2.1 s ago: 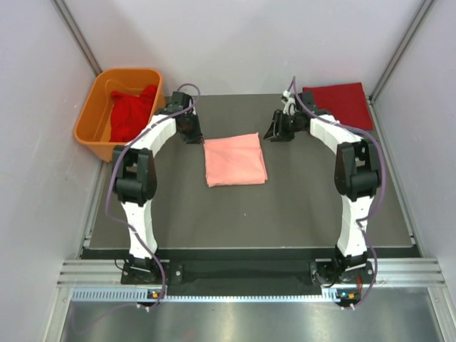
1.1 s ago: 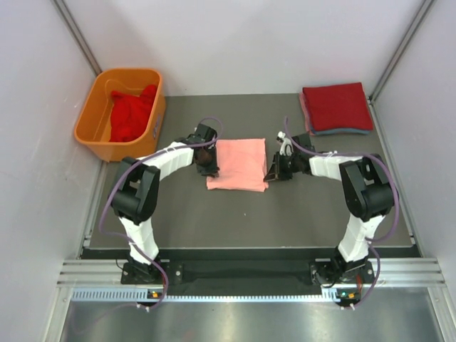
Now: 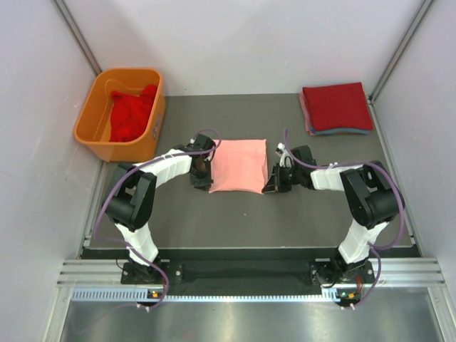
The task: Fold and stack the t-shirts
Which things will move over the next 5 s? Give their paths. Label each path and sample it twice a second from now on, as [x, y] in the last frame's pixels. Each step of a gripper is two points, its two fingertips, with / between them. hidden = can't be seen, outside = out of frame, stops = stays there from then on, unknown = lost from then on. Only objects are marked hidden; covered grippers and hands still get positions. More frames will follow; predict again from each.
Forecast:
robot's left gripper: [205, 189]/[208, 189] [204, 184]/[211, 183] [208, 195]/[216, 194] [212, 192]/[213, 192] [208, 193]/[208, 193] [203, 174]/[207, 173] [223, 178]/[227, 178] [219, 168]/[224, 168] [215, 151]/[219, 150] [215, 149]/[219, 148] [213, 143]/[218, 143]
robot's right gripper: [262, 191]/[262, 191] [263, 191]/[263, 191] [263, 191]/[263, 191] [264, 191]/[264, 191] [266, 189]/[266, 189] [265, 181]/[269, 182] [261, 162]/[262, 162] [263, 161]/[265, 161] [259, 136]/[261, 137] [259, 135]/[260, 135] [264, 138]/[268, 139]

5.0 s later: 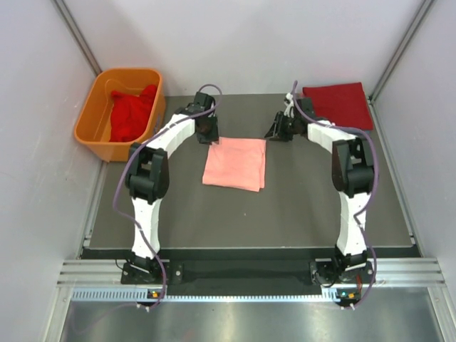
robot's left gripper: [213, 144]/[219, 143] [257, 170]/[260, 171] [259, 175]/[262, 176] [257, 176]/[261, 177] [256, 174]/[259, 175] [257, 175]/[257, 175] [258, 177]/[258, 177] [260, 174]/[260, 174] [260, 178]/[260, 178] [262, 177]/[264, 178] [243, 164]/[246, 164]
robot's right gripper: [265, 138]/[269, 139] [274, 173]/[276, 174] [268, 175]/[271, 176] [266, 175]/[268, 176] [264, 175]/[267, 176] [263, 175]/[266, 176] [259, 178]/[260, 178] [256, 179]/[256, 179] [253, 179]/[253, 179] [259, 181]/[261, 183] [262, 181]/[267, 183]

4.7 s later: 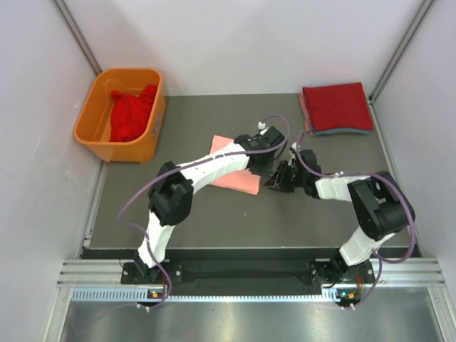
folded pink t-shirt: [235, 165] [235, 165] [235, 165] [235, 165] [235, 165] [234, 165] [239, 162] [249, 155] [268, 146] [301, 132] [326, 107]
robot's left gripper: [262, 174]/[265, 175] [221, 163]/[223, 163] [203, 184]/[205, 184] [197, 170]/[201, 170] [201, 172]/[204, 172] [199, 164]/[202, 163] [195, 162]/[200, 162] [195, 173]/[199, 173] stops
robot's right gripper: [265, 185]/[268, 186] [257, 178]/[261, 180] [257, 182]/[257, 182] [262, 179]/[267, 181] [260, 158]/[268, 161] [255, 156]/[263, 158] [256, 156]/[256, 156] [267, 143]/[267, 143] [285, 129]/[285, 129] [314, 114]/[314, 114] [333, 86]/[333, 86]

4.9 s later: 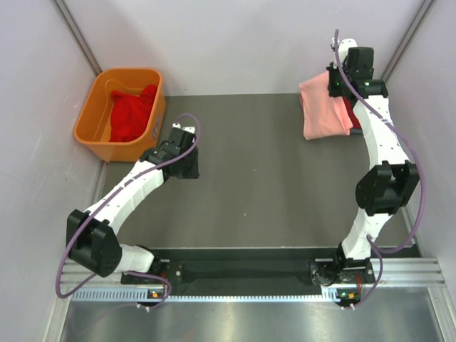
folded pink t-shirt: [325, 108] [334, 103] [333, 105] [338, 99] [340, 102] stops
robot's left gripper: [193, 175]/[198, 175] [193, 176]/[199, 176] [195, 178]/[200, 177] [193, 177]/[198, 177] [195, 177]/[200, 177] [208, 171]/[213, 171] [212, 173]/[216, 173] [211, 172]/[216, 172] [200, 145]/[219, 146] [201, 153]/[220, 154] [201, 153]/[221, 154]
robot's right gripper: [331, 88]/[331, 88] [348, 80]/[348, 80] [353, 86]/[353, 86] [359, 79]/[359, 79] [359, 78]/[377, 78] [370, 66]/[370, 66] [326, 119]/[326, 119] [321, 119]/[321, 119] [294, 144]/[316, 142] [302, 150]/[324, 151] [303, 149]/[326, 151]

